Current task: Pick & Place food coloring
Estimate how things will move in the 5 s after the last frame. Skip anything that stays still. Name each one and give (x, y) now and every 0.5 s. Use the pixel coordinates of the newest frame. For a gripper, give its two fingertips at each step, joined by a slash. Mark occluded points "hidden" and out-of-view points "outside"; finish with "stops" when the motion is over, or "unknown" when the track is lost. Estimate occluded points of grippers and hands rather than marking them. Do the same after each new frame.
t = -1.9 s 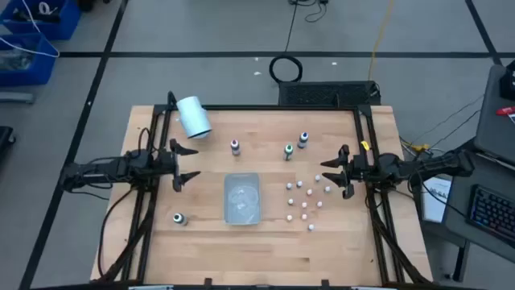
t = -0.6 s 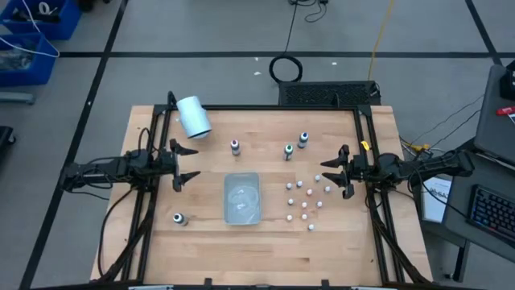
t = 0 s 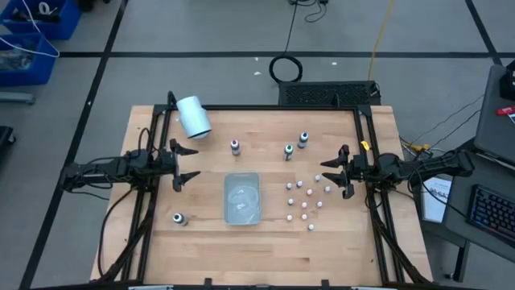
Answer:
robot's right gripper: (319, 176)/(319, 167) (319, 176)/(319, 167) (319, 176)/(319, 167) (319, 176)/(319, 167) (322, 172)/(321, 164) (318, 169)/(319, 162) (313, 183)/(316, 175) (327, 187)/(331, 180) (329, 192)/(333, 185) stops

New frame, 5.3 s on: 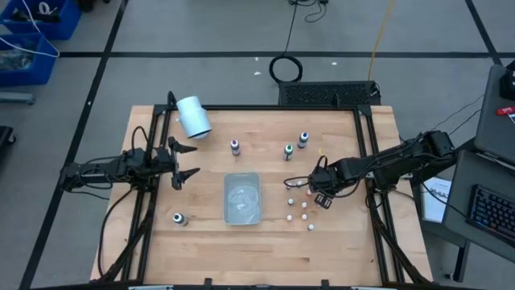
small white marshmallow: hidden hidden hidden hidden hidden hidden hidden (340, 192) (348, 192) (357, 192) (365, 193)
robot's right gripper: (326, 190)/(328, 186) (330, 190)/(332, 186) (330, 194)/(331, 192) (329, 196)/(332, 190) (325, 191)/(328, 185) (326, 189)/(329, 184) (325, 186)/(325, 185) (325, 186)/(325, 186) (342, 198)/(346, 195) (346, 195)/(354, 192) (315, 183)/(321, 179)

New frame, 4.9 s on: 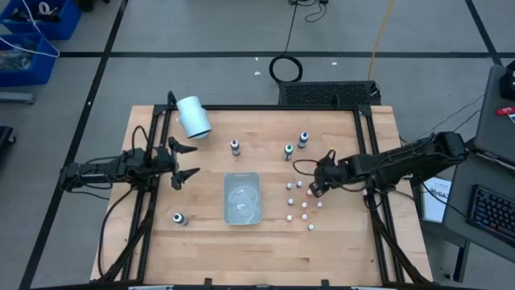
robot's right gripper: (318, 183)/(324, 180) (318, 181)/(324, 178) (315, 179)/(320, 175) (314, 178)/(319, 175) (316, 176)/(318, 174) (299, 170)/(300, 168) (261, 171)/(261, 169) (236, 181)/(236, 179) (245, 184)/(245, 182) (251, 185)/(251, 183) (250, 186)/(249, 182)

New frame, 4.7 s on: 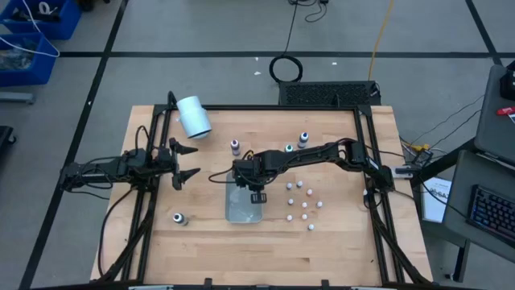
robot's right gripper: (251, 185)/(251, 183) (250, 186)/(250, 182) (249, 183)/(249, 179) (308, 189)/(308, 189) (354, 204)/(354, 204) (361, 209)/(361, 209) (320, 201)/(320, 201) (299, 187)/(299, 187) (290, 177)/(290, 177) (302, 172)/(302, 172) (332, 188)/(332, 188)

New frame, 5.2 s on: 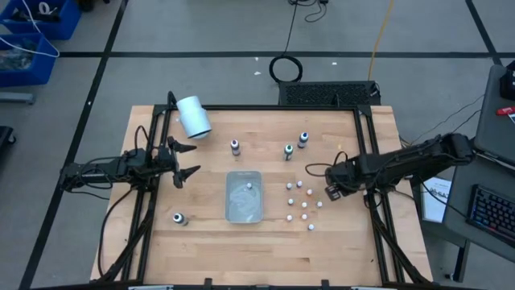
robot's right gripper: (344, 194)/(344, 194) (355, 207)/(355, 207) (362, 209)/(362, 209) (367, 206)/(367, 206) (365, 203)/(365, 203) (354, 199)/(354, 199) (314, 179)/(314, 179) (305, 175)/(305, 175) (314, 175)/(314, 175) (305, 186)/(306, 176) (310, 196)/(311, 188)

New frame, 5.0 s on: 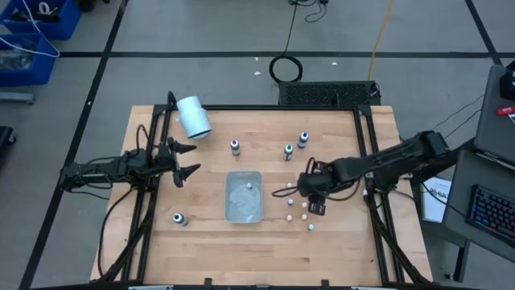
robot's right gripper: (310, 196)/(311, 188) (311, 192)/(313, 184) (309, 196)/(311, 188) (308, 194)/(310, 187) (309, 194)/(310, 188) (309, 192)/(309, 190) (297, 182)/(297, 179) (267, 187)/(266, 185) (252, 200)/(251, 198) (255, 199)/(254, 197) (254, 196)/(253, 194)

